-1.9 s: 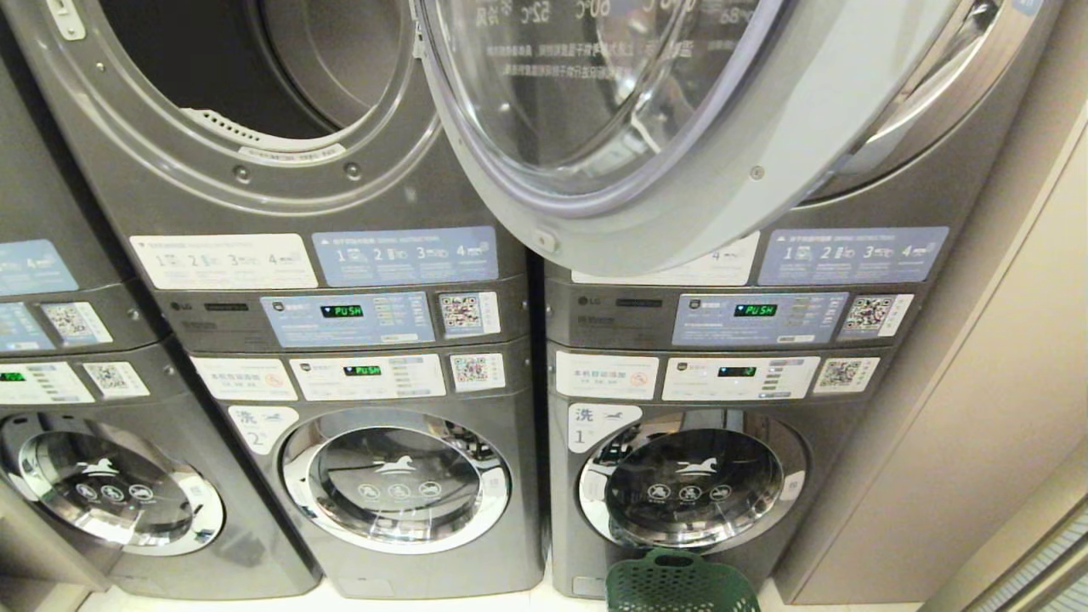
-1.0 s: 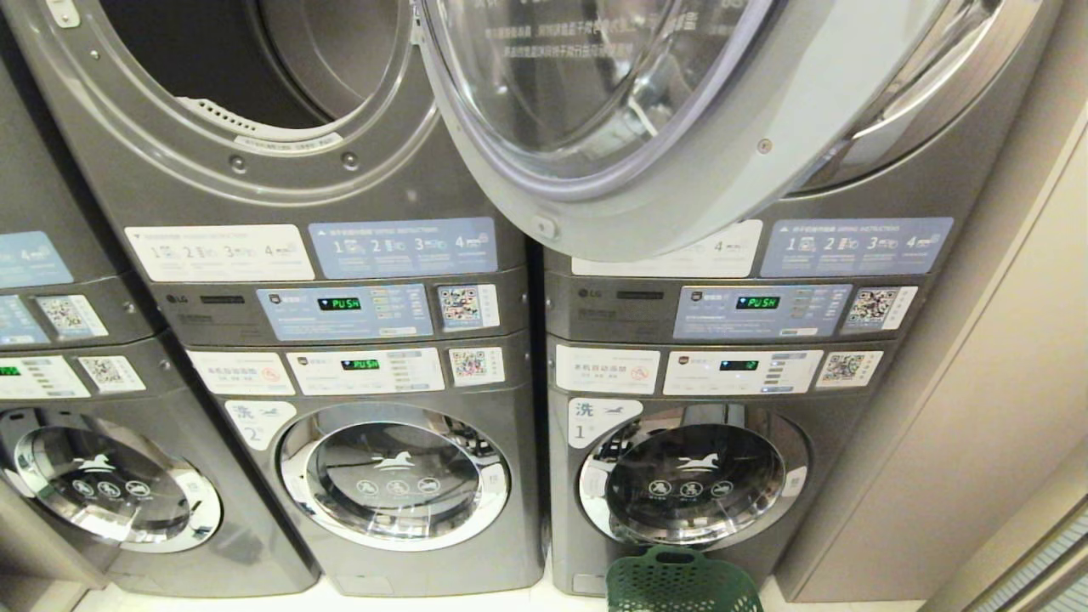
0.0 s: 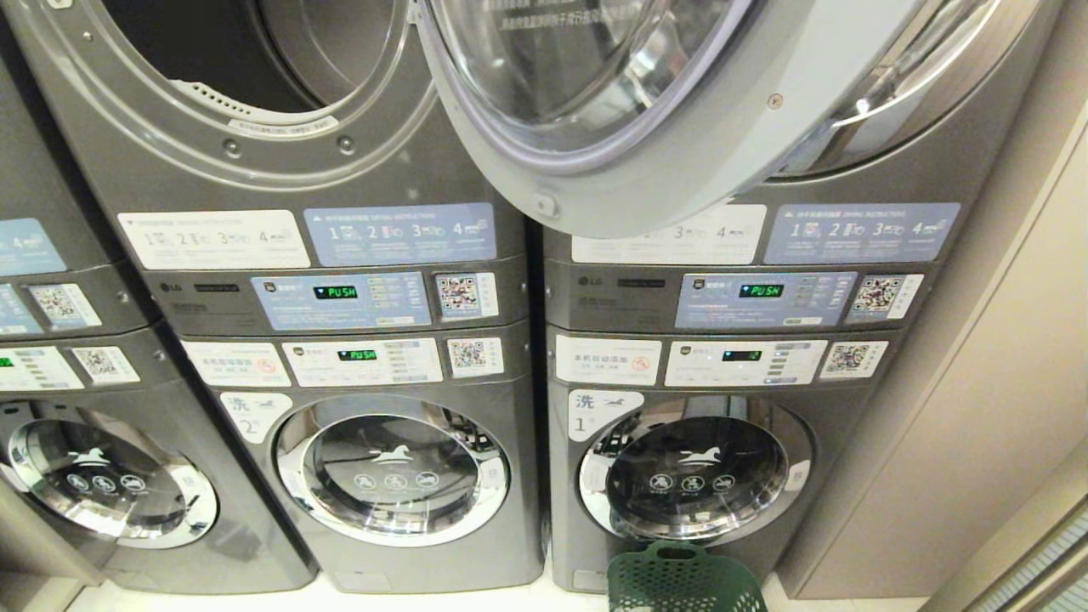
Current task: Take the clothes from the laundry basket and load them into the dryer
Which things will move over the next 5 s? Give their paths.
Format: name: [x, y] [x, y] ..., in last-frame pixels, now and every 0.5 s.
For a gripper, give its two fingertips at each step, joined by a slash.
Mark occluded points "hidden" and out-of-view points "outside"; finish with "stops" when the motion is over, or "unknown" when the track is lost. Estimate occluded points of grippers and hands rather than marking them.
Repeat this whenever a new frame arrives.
grey denim garment: hidden [632, 609] [634, 606] [639, 604] [648, 602] [662, 598] [672, 591] [679, 582] [685, 569] stops

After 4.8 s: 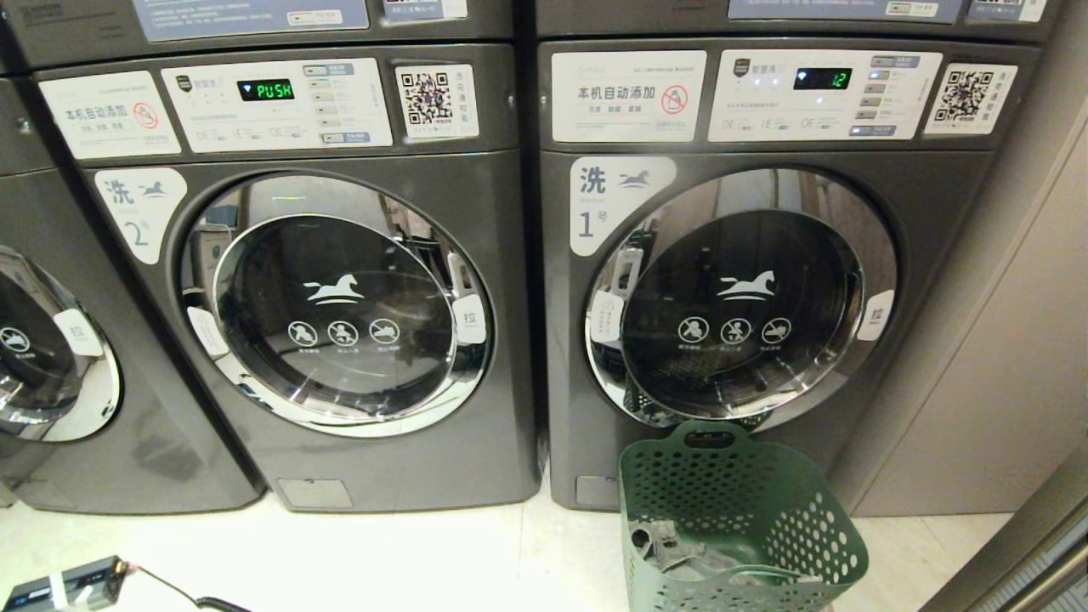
grey denim garment: [688, 563] [688, 563] [690, 558] [693, 535] [698, 514] [703, 494] [710, 477] [718, 461] [727, 443] [734, 427] [735, 426]

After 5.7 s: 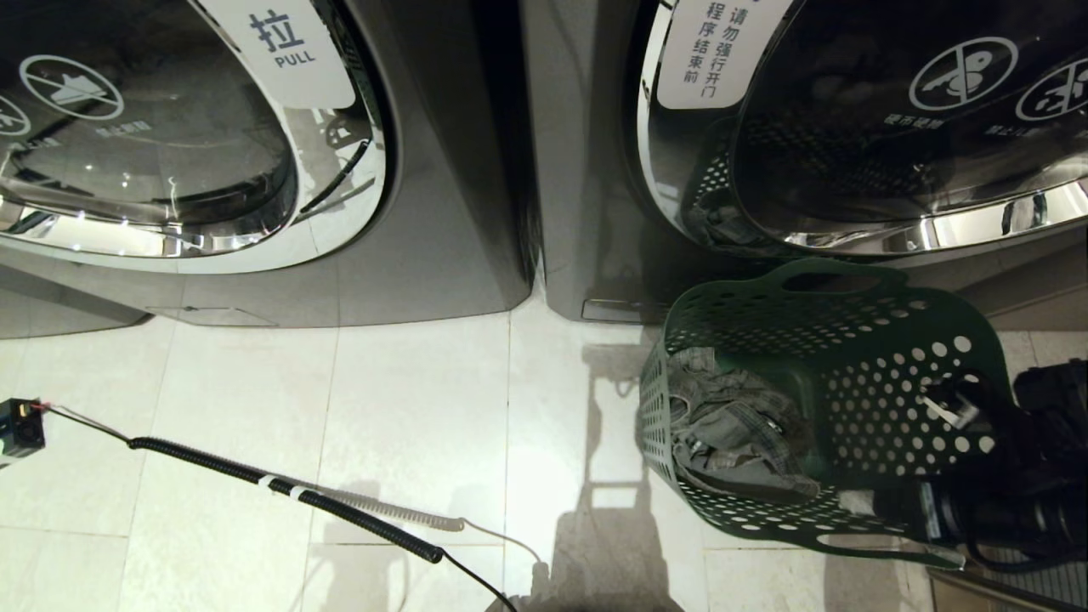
grey denim garment: [736, 425] [736, 425] [736, 425] [735, 425] [736, 425] [757, 427] [824, 413] [908, 375] [971, 335] [984, 473] [1008, 434]
right gripper: [841, 500]/[921, 400] [778, 462]/[847, 380] [712, 461]/[789, 386] [703, 462]/[752, 392] [712, 464]/[733, 434] [745, 454]/[754, 438] [816, 431]/[822, 417] [876, 411]/[881, 396] outside outside outside

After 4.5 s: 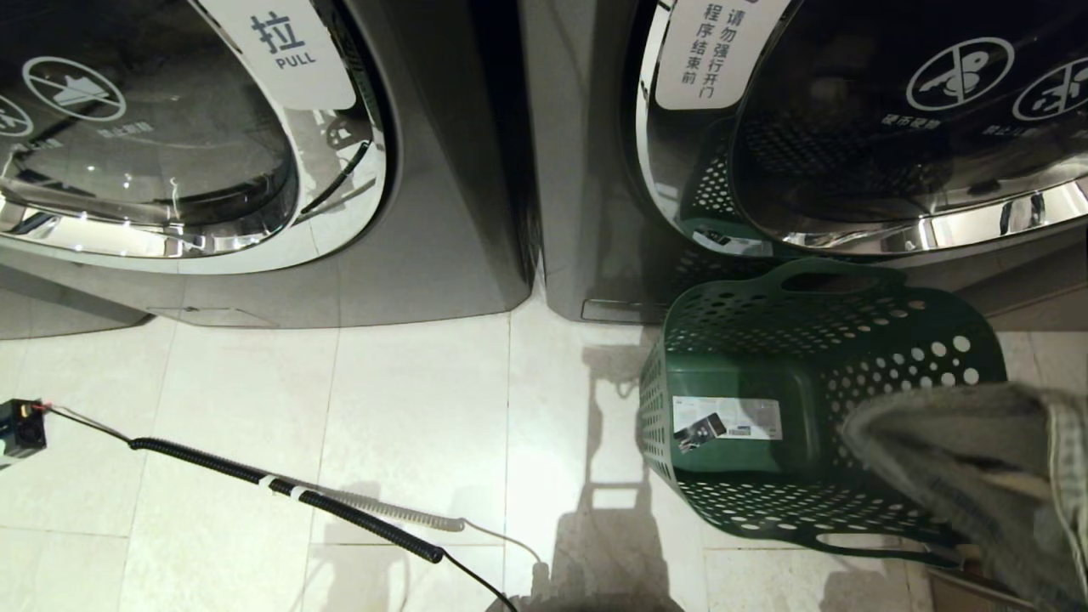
grey denim garment: [983, 476] [1007, 436] [1003, 491] [995, 496] [955, 547] [926, 550] [906, 555] [887, 561] [871, 571] [855, 577] [841, 581]

